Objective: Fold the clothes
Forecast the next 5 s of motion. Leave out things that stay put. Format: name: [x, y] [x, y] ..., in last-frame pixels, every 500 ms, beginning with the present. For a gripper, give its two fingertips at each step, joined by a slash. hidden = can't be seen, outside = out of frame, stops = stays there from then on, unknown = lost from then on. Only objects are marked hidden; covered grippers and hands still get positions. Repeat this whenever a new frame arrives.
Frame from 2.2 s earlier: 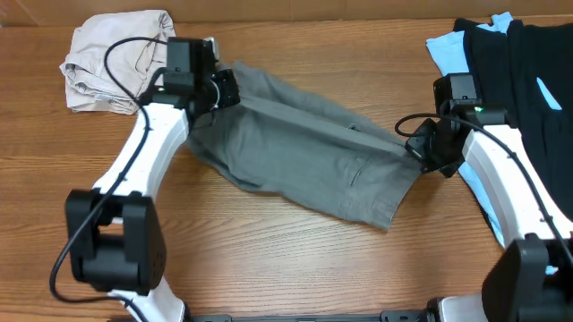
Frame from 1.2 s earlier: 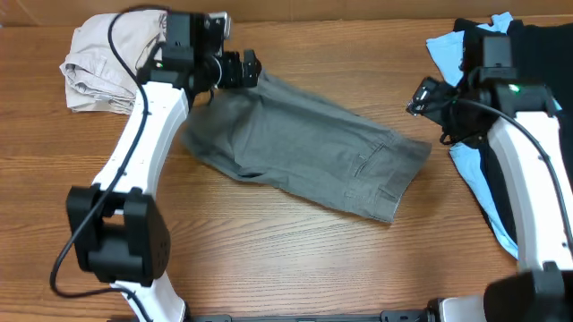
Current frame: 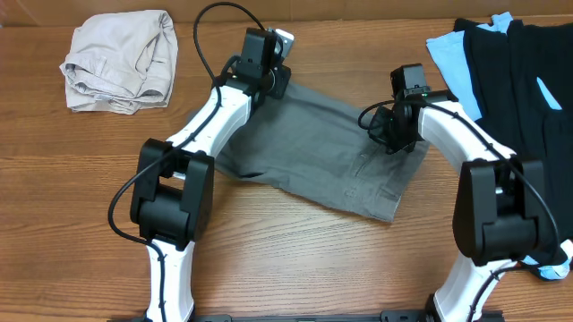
grey shorts: [303, 145] [303, 145] [303, 145] [303, 142] [303, 139] [303, 134] [304, 130] [304, 130] [302, 126] stops
robot's left gripper: [272, 68]/[272, 68] [232, 75]/[246, 79] [208, 80]/[249, 90] [207, 79]/[249, 89] [211, 85]/[251, 93] [222, 105]/[259, 110] [234, 124]/[247, 124] [242, 124]/[242, 124] [228, 120]/[236, 120] [226, 123]/[246, 123] [219, 93]/[239, 99]
robot's right gripper: [378, 137]/[381, 139] [400, 135]/[406, 138] [401, 133]/[438, 157] [373, 187]/[405, 208] [382, 197]/[384, 199] [394, 163]/[402, 165] [391, 153]/[421, 163] [394, 136]/[425, 148] [396, 138]/[430, 153] stops

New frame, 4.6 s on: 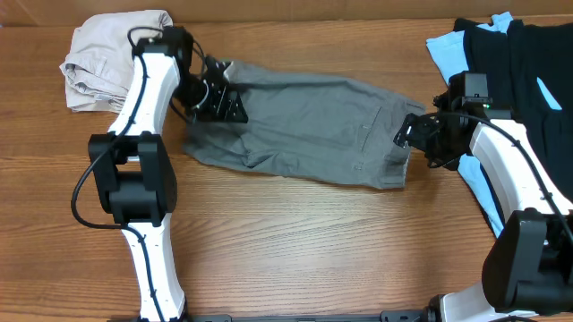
grey shorts: [302, 125] [302, 125] [302, 125] [302, 125] [302, 127] [303, 131] [303, 136] [301, 139] [295, 139] [289, 139] [288, 140]
robot's left gripper: [227, 118]/[247, 118] [219, 93]/[237, 98] [228, 118]/[233, 119] [225, 118]/[226, 118] [225, 118]/[226, 118] [237, 131]/[238, 131] [259, 136]/[259, 136] [261, 135]/[261, 135] [265, 134]/[265, 134] [245, 133]/[254, 131] [218, 84]/[235, 83]
robot's right gripper: [395, 141]/[428, 156] [395, 140]/[428, 156] [395, 140]/[428, 156] [387, 154]/[414, 171] [387, 150]/[396, 157] [416, 167]/[417, 168] [424, 125]/[425, 125] [314, 116]/[314, 117] [282, 117]/[282, 117] [282, 123]/[282, 123] [271, 121]/[286, 121]

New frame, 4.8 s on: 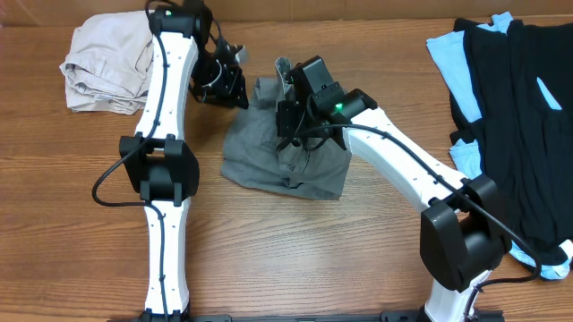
grey shorts: [287, 140] [288, 140] [288, 140] [288, 140] [288, 140] [289, 141] [290, 141] [271, 93] [239, 34] [175, 15] [125, 9]
robot's left gripper: [235, 104]/[247, 104] [168, 51]/[190, 47] [203, 83]/[239, 81] [209, 126]/[241, 126] [227, 132]/[257, 135] [252, 136]/[258, 136] [257, 138]/[258, 137] [246, 77]/[247, 77] [207, 6]/[208, 6] outside outside
robot's right gripper: [282, 123]/[282, 123] [239, 136]/[272, 130] [350, 84]/[391, 95] [409, 84]/[449, 102] [409, 85]/[449, 102] [408, 86]/[448, 103] [408, 87]/[448, 103] [408, 86]/[448, 103] [407, 87]/[448, 104] [403, 92]/[443, 109] [403, 93]/[442, 110]

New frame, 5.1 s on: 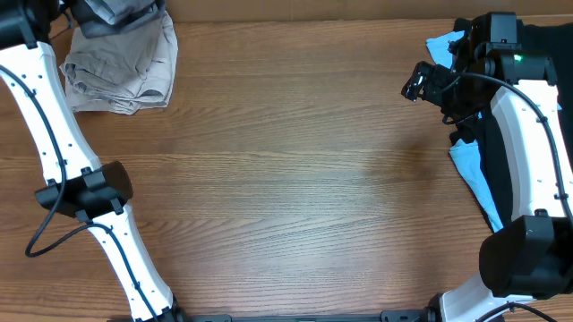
grey shorts: [118, 9] [125, 46] [123, 59] [119, 67] [119, 72] [115, 75] stops
robot's left gripper: outside [96, 42]/[105, 34] [72, 89]/[101, 67] [80, 60]/[92, 55] [81, 90]/[86, 89] [79, 92]/[100, 86] [17, 6]/outside [28, 15]/[78, 2] stops
robot's right gripper: [403, 93]/[442, 110] [402, 93]/[441, 110] [402, 93]/[441, 110] [402, 92]/[441, 109] [402, 97]/[441, 114] [404, 98]/[444, 115] [450, 71]/[505, 87] [479, 123]/[540, 131] [490, 123]/[555, 133] [460, 150]/[516, 153] [418, 170]/[464, 169]

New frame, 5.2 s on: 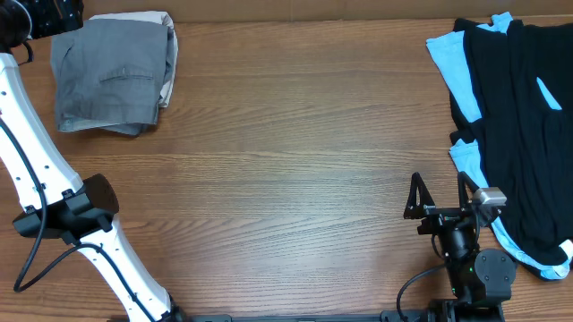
robot's left gripper: [28, 14]/[78, 2] [28, 14]/[78, 2] [28, 14]/[78, 2] [28, 14]/[78, 2] [77, 44]/[125, 33] [138, 102]/[193, 107] [142, 115]/[195, 124] [153, 160]/[205, 172] [158, 178]/[209, 189] [164, 185]/[212, 195] [164, 185]/[212, 195]

